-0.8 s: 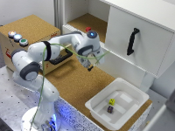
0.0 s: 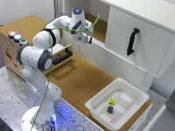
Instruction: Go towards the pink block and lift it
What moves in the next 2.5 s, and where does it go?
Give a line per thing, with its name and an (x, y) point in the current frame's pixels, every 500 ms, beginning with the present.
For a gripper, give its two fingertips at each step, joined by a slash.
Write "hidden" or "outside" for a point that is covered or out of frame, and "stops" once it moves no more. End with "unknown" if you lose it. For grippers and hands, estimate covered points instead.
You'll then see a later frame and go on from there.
gripper: (87, 34)/(78, 32) (86, 30)/(78, 27) (87, 28)/(80, 24) (91, 29)/(84, 26) (90, 29)/(86, 27) (89, 27)/(86, 26)

